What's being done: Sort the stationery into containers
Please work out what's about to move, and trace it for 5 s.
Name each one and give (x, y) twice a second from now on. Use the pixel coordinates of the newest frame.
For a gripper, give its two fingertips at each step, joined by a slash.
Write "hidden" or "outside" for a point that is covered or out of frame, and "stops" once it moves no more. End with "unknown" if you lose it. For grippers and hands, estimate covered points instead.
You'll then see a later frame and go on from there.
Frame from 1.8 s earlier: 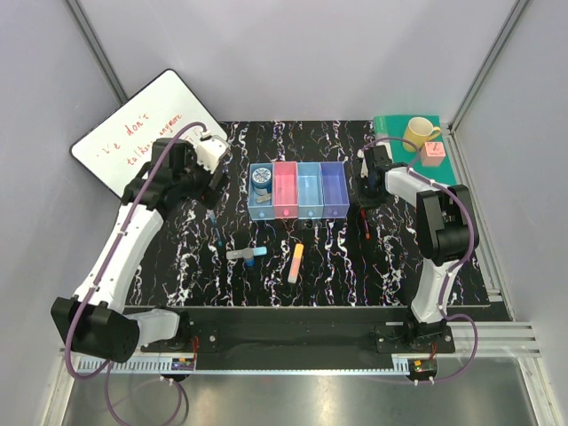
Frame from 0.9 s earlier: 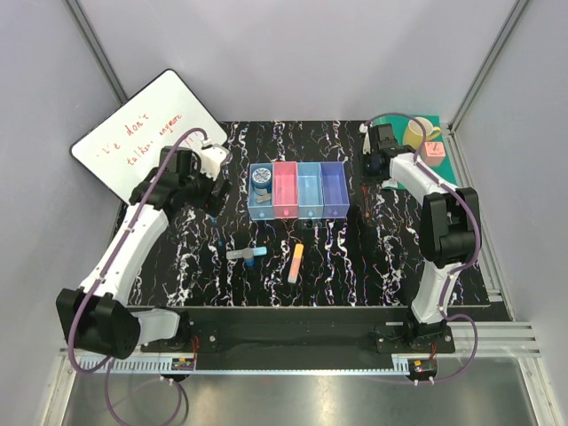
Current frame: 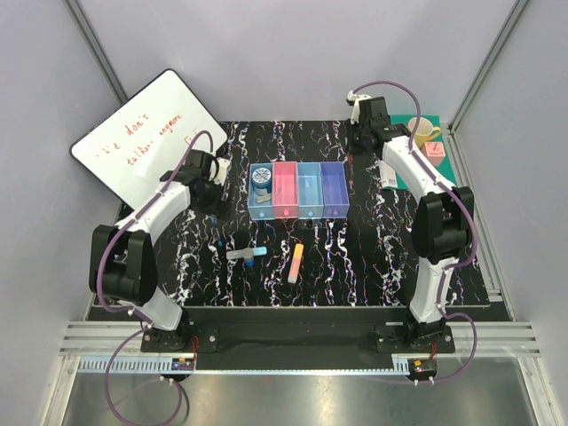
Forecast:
red pen: (351, 169) (337, 175) (336, 188) stops
blue pen: (216, 228) (216, 228) (216, 228) (216, 228) (216, 228) (217, 229) (215, 227) (229, 194) (255, 161) (305, 158) (325, 163)
robot's left gripper: (200, 209)/(227, 218) (200, 210)/(227, 217) (201, 212)/(228, 217) (204, 213)/(229, 216) (208, 215)/(225, 217) (215, 215)/(219, 215) (219, 213)/(219, 213) (228, 172)/(229, 172) (254, 138)/(254, 138) (306, 145)/(306, 145) (326, 145)/(327, 145)
robot's right gripper: (349, 151)/(350, 151) (336, 157)/(337, 157) (334, 178)/(335, 178) (327, 180)/(342, 176) (324, 169)/(341, 165) (323, 168)/(341, 163) (323, 166)/(342, 160) (326, 159)/(347, 155) (317, 152)/(335, 147) (359, 133)/(383, 134) (362, 135)/(386, 136)

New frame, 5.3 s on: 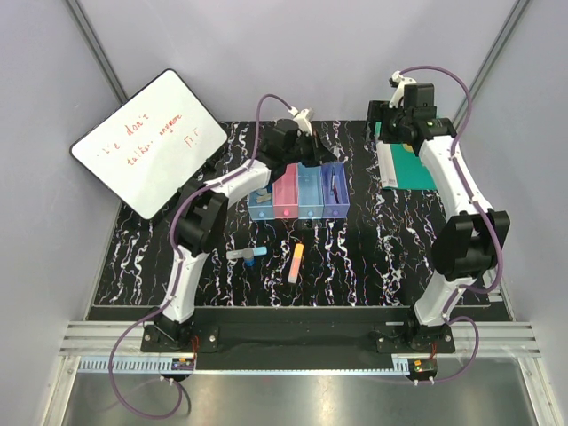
blue pen: (334, 171) (331, 186) (332, 189) stops
robot's left gripper: (333, 157)/(334, 157) (330, 170)/(333, 170) (326, 170)/(340, 169) (291, 162)/(309, 180) (246, 228)/(253, 255) (244, 233)/(249, 260) (244, 236)/(248, 263) (244, 236)/(249, 262) (245, 241)/(260, 262) (241, 259)/(260, 275) (250, 265)/(268, 279)
robot's right gripper: (363, 135)/(388, 135) (366, 135)/(392, 136) (366, 137)/(391, 138) (364, 138)/(390, 135) (364, 141)/(390, 136) (366, 146)/(392, 140) stops

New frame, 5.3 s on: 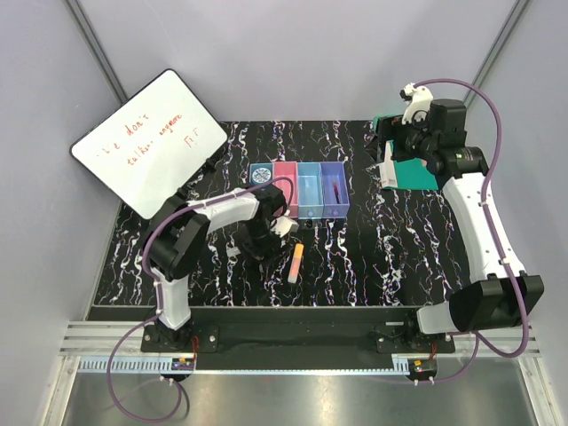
robot's left gripper: (251, 264)/(269, 278) (245, 260)/(264, 276) (266, 237)/(279, 258) (279, 245)/(291, 266) (278, 244)/(291, 265) (272, 246)/(286, 268) (273, 247)/(284, 265) (273, 249)/(282, 263) (273, 250)/(277, 267) (274, 247)/(274, 269) (269, 249)/(274, 275)

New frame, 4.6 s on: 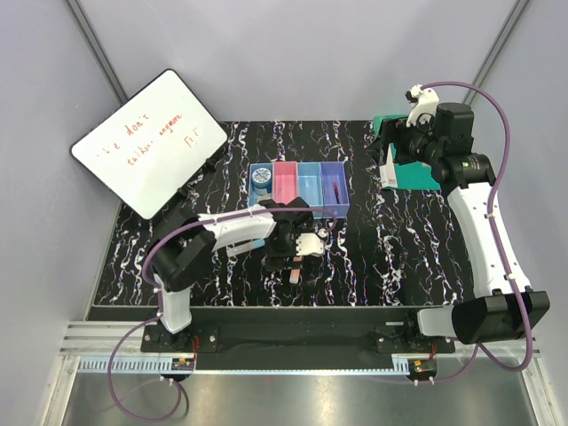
robot's left gripper: (274, 246)/(274, 270) (268, 250)/(274, 275) (273, 248)/(282, 272) (278, 254)/(288, 276) (278, 257)/(286, 272) (270, 259)/(276, 275) (266, 260)/(272, 276) (271, 260)/(276, 272) (272, 259)/(275, 269) (280, 240)/(283, 250) (284, 208)/(287, 219)
robot's right gripper: (367, 149)/(393, 143) (367, 149)/(393, 143) (367, 149)/(393, 143) (367, 149)/(393, 143) (367, 149)/(393, 143) (367, 149)/(393, 144) (367, 148)/(393, 143) (367, 148)/(393, 143) (367, 148)/(393, 143) (363, 155)/(389, 149) (348, 169)/(366, 165)

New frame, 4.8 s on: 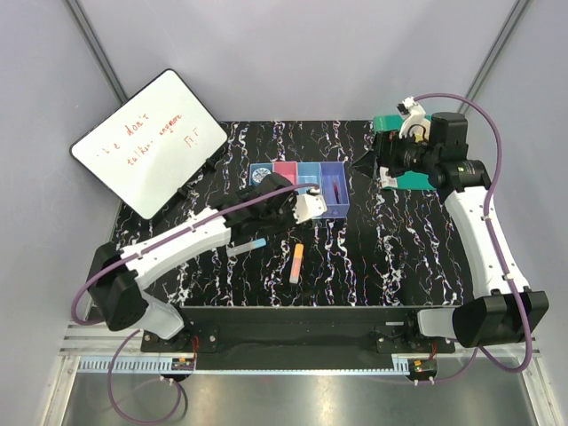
small blue bottle with grey cap: hidden (315, 184) (326, 192) (340, 196) (343, 197) hidden hidden hidden hidden (342, 188) (332, 178)
robot's left gripper: (283, 214)/(287, 225) (286, 201)/(289, 212) (309, 198)/(311, 210) (323, 197)/(324, 210) (327, 197)/(328, 209) (334, 196)/(334, 208) (336, 193)/(336, 206) (335, 194)/(336, 206) (335, 187)/(336, 213) (308, 187)/(315, 223) (258, 190)/(274, 221)
robot's right gripper: (353, 166)/(374, 161) (342, 179)/(355, 178) (341, 182)/(352, 183) (341, 184)/(351, 187) (340, 189)/(351, 194) (340, 191)/(349, 195) (341, 195)/(348, 199) (343, 192)/(346, 194) (343, 191)/(347, 192) (347, 181)/(352, 182) (329, 168)/(335, 163)

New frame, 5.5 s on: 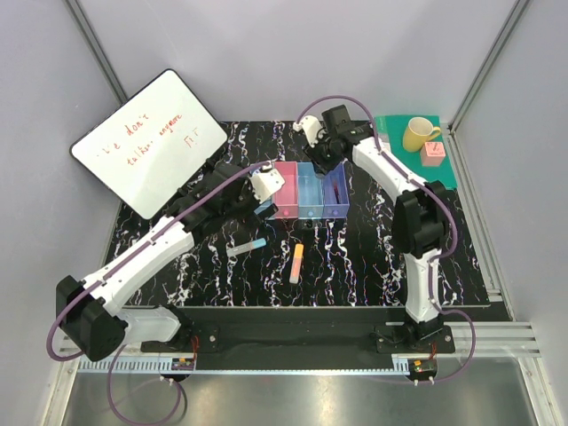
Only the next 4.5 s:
small blue bottle with grey cap: (319, 171) (310, 175) stops
light blue highlighter: (246, 248) (246, 248) (246, 248) (246, 248) (246, 248) (246, 248) (246, 247) (246, 245) (243, 249) (248, 232)
robot's left gripper: (240, 187)/(260, 214) (238, 193)/(257, 219) (237, 192)/(256, 219) (237, 200)/(255, 228) (241, 223)/(248, 252) (252, 237)/(253, 266) (256, 235)/(257, 259) (257, 244)/(257, 249) (254, 247)/(254, 253) (257, 231)/(258, 237)
robot's right gripper: (317, 170)/(322, 165) (307, 174)/(311, 168) (305, 180)/(309, 175) (301, 182)/(313, 167) (309, 154)/(327, 137) (311, 158)/(330, 142) (312, 154)/(332, 138) (311, 154)/(331, 137) (312, 154)/(331, 136) (316, 157)/(336, 139)

